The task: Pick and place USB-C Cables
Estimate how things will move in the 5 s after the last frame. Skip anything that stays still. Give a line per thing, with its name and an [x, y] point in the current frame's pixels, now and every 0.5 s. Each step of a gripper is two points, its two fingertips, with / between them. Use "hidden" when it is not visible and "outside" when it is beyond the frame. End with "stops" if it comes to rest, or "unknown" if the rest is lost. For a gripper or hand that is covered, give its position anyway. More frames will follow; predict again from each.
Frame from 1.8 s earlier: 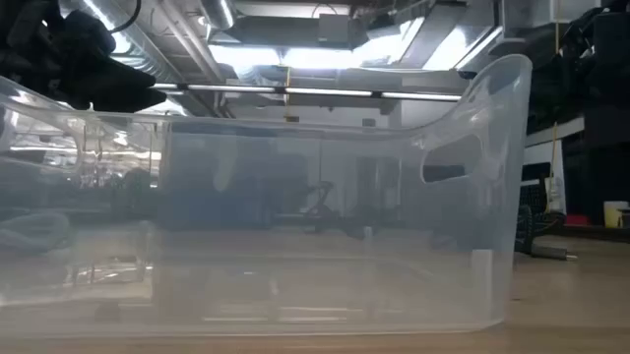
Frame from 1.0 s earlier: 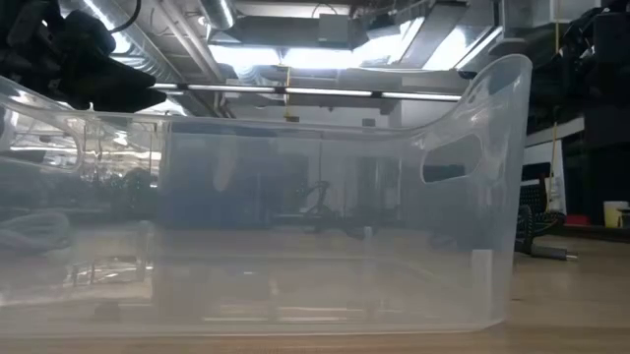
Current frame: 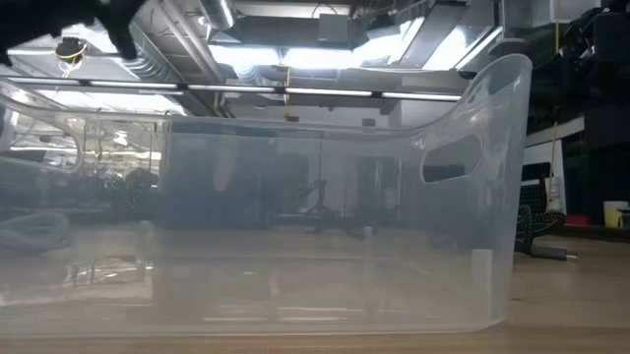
robot's left gripper: outside outside outside [27, 50]/[13, 20] [15, 77]/outside [30, 83]/[2, 65] [48, 84]/[25, 68] [57, 80]/[41, 63] outside outside outside
robot's right gripper: [489, 91]/[486, 95] [489, 91]/[486, 95] [489, 91]/[486, 95] [489, 91]/[486, 95] [489, 90]/[486, 95] [521, 1]/[514, 10] outside [481, 102]/[481, 106] [482, 119]/[482, 122] [479, 116]/[479, 119] [478, 115]/[478, 119]

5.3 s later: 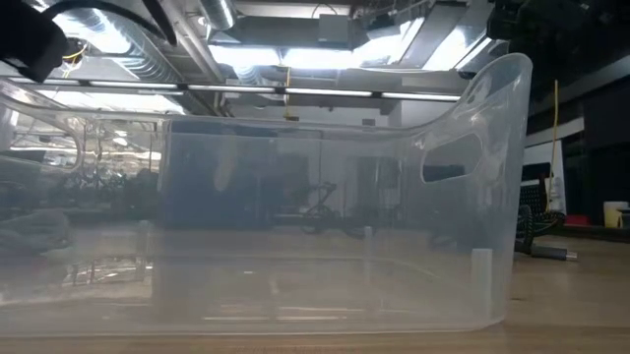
black bundled power cord: [346, 221] [346, 221] [346, 221] [346, 221] [346, 221] [346, 221] [346, 221] [346, 221] [345, 221] [342, 211] [338, 187]
robot's left gripper: outside outside outside [48, 115]/[40, 115] [74, 112]/[69, 112] [83, 111]/[80, 109] [84, 111]/[81, 108] [84, 111]/[81, 108] [86, 110]/[83, 107] [1, 111]/outside [5, 109]/outside
robot's right gripper: [478, 115]/[478, 119] [448, 94]/[446, 99] [390, 57]/[391, 61] [376, 157]/[376, 158] [339, 187]/[342, 188] [339, 190]/[342, 191] [333, 190]/[337, 192] [325, 205]/[331, 207] [327, 229]/[333, 229] [328, 228]/[330, 228] [313, 203]/[314, 204]

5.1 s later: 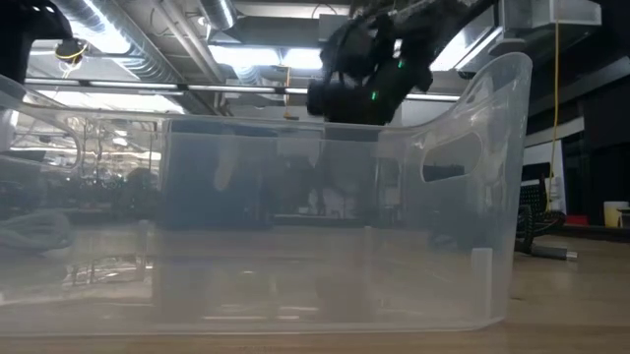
black bundled power cord: [337, 182] [404, 25] [335, 93] [266, 162] [197, 231] stops
robot's left gripper: [7, 110]/outside [68, 107]/[52, 98] [85, 109]/[72, 102] [94, 107]/[83, 100] [106, 104]/[96, 95] [136, 109]/[134, 102] outside outside [46, 153]/[35, 156] [76, 150]/[67, 153] [68, 151]/[59, 158]
robot's right gripper: [309, 183]/[310, 185] [413, 26]/[406, 33] outside outside outside/[463, 15] [612, 58]/[590, 65] [609, 131]/[593, 131] [585, 128]/[571, 128] [563, 125]/[552, 124] [558, 124]/[547, 123] [555, 123]/[544, 122]

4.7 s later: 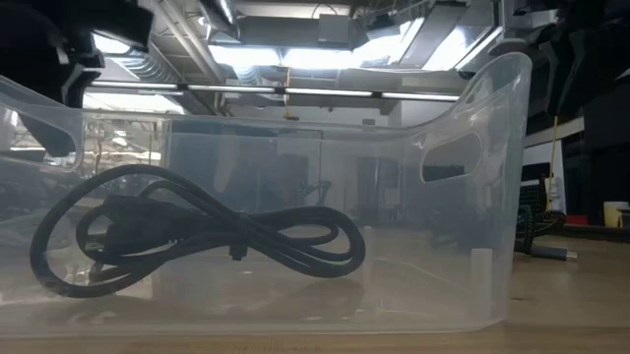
white bundled cable: [28, 233] [28, 233] [28, 233] [28, 233] [28, 233] [26, 233] [24, 233] [22, 233] [20, 213] [123, 94] [226, 82]
robot's left gripper: [73, 149]/[63, 155] [71, 160]/[63, 164] outside [47, 200]/[36, 203] [38, 176]/[22, 171] [6, 202]/outside outside outside [9, 248]/[6, 249] [153, 99]/[154, 98] [288, 38]/[288, 29]
robot's right gripper: [558, 124]/[547, 122] [549, 122]/[540, 120] stops

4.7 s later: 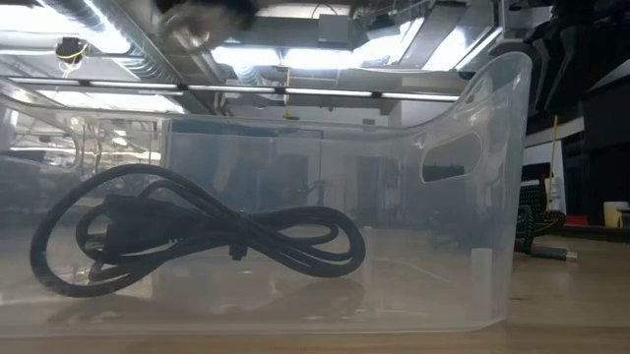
white bundled cable: [192, 24] [249, 121] [306, 219] [317, 239] stops
pink bundled cable: hidden hidden hidden hidden hidden hidden hidden hidden hidden [162, 51] [215, 73]
robot's left gripper: [252, 24]/[253, 21] [292, 72]/[293, 56] [207, 63]/[194, 30] [77, 41]/[61, 9] outside outside outside outside outside [137, 78]/[136, 78] [271, 56]/[269, 46]

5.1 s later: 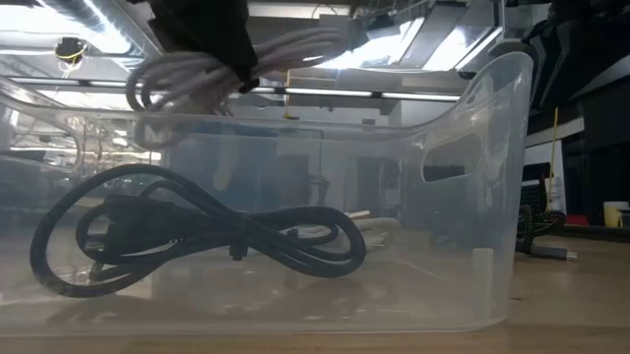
black bundled power cord: [197, 231] [197, 231] [199, 228] [205, 222] stops
pink bundled cable: [228, 79] [238, 88] [253, 126] [274, 206] [279, 222] stops
robot's left gripper: [255, 84]/[251, 72] [262, 101]/[260, 85] [275, 105]/[275, 91] [276, 108]/[276, 87] [293, 101]/[294, 83] [241, 73]/[240, 64] [240, 78]/[241, 70] [251, 74]/[253, 68] stops
robot's right gripper: [541, 118]/[532, 117] [541, 118]/[532, 117] [541, 118]/[532, 117] [541, 118]/[532, 117] [537, 116]/[531, 116] outside/[610, 123] outside outside outside outside outside

